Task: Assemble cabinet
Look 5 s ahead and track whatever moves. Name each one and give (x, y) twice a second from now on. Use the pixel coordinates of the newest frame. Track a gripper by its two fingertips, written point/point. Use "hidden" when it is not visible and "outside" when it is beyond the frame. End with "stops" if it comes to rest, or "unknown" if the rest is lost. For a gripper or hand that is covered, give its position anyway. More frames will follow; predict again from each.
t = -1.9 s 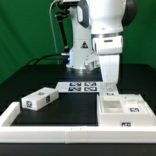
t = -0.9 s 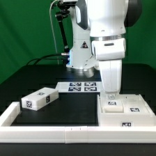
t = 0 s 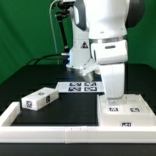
gripper: (112, 103)/(112, 102) (114, 104)/(113, 100) (116, 103)/(112, 93) (114, 97)/(111, 89) (108, 90)/(113, 83) (101, 89)/(117, 83) (98, 91)/(121, 85) (103, 91)/(130, 87) (107, 95)/(134, 92) (104, 103)/(131, 99) (105, 110)/(132, 106)

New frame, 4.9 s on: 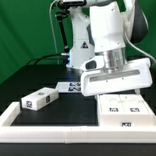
white cabinet door with handle: (112, 103) (112, 103) (111, 102) (107, 101) (106, 97) (107, 95) (111, 96) (112, 99) (113, 107) stops
white cabinet body: (125, 110) (125, 110) (123, 110) (119, 108) (118, 103) (119, 99) (122, 98) (123, 100) (125, 103) stops
gripper: (105, 109)/(132, 105) (107, 110)/(129, 107) (114, 109)/(120, 108) (113, 106)/(113, 106) (113, 89)/(113, 89) (118, 78)/(118, 78) (119, 74)/(119, 74) (120, 69)/(120, 69) (127, 66)/(127, 66) (116, 69)/(133, 66) (74, 78)/(102, 75)

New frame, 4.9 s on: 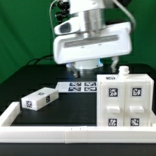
white rectangular cabinet top: (40, 98) (40, 98) (40, 98) (40, 98) (40, 98) (40, 98) (40, 98) (41, 99) (48, 94) (59, 85) (79, 69)
gripper: (83, 77)/(112, 73) (46, 77)/(73, 74) (44, 77)/(71, 75) (30, 78)/(55, 77) (25, 81)/(50, 81) (29, 88)/(53, 88) (28, 95)/(52, 96) (31, 99)/(51, 100) (34, 99)/(50, 100) (51, 84)/(69, 83) (77, 67)/(97, 66)

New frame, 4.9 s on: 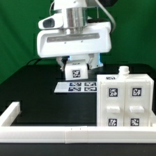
white rectangular cabinet top: (76, 70) (90, 65) (104, 60) (116, 55) (120, 55) (125, 59) (128, 62) (128, 65) (128, 67) (127, 67) (125, 67)
gripper: (70, 69)/(90, 68) (92, 63)/(113, 61) (92, 62)/(114, 61) (104, 56)/(128, 54) (107, 57)/(130, 55) (112, 62)/(136, 59) (114, 65)/(138, 63) (114, 69)/(138, 67) stops

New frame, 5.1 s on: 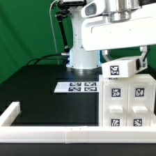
white rectangular cabinet top: (125, 67) (127, 67) (129, 66) (127, 66) (125, 67) stops
gripper: (115, 68)/(138, 67) (119, 68)/(136, 68) (125, 67)/(133, 68) (126, 67)/(126, 70) (130, 65)/(126, 70) (134, 53)/(132, 53) (130, 53)/(143, 51) (122, 54)/(147, 49) (115, 55)/(152, 49) (114, 56)/(149, 50) (117, 57)/(142, 52)

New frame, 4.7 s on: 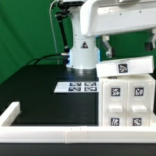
white cabinet door with handle: (115, 107) (115, 107) (115, 107) (115, 107) (112, 106) (110, 107) (110, 107) (111, 107) (114, 106) (115, 106) (115, 105)
white cabinet body: (126, 103) (126, 103) (126, 103) (126, 103) (124, 102) (121, 103) (122, 103) (123, 103) (126, 103) stops
gripper: (114, 56)/(147, 51) (121, 58)/(140, 53) (122, 64)/(132, 59) (120, 68)/(129, 64) (114, 68)/(127, 65) (110, 69)/(132, 66) (109, 69)/(134, 66) (111, 68)/(135, 67) (117, 68)/(135, 67) (123, 67)/(131, 67) (129, 66)/(125, 69)

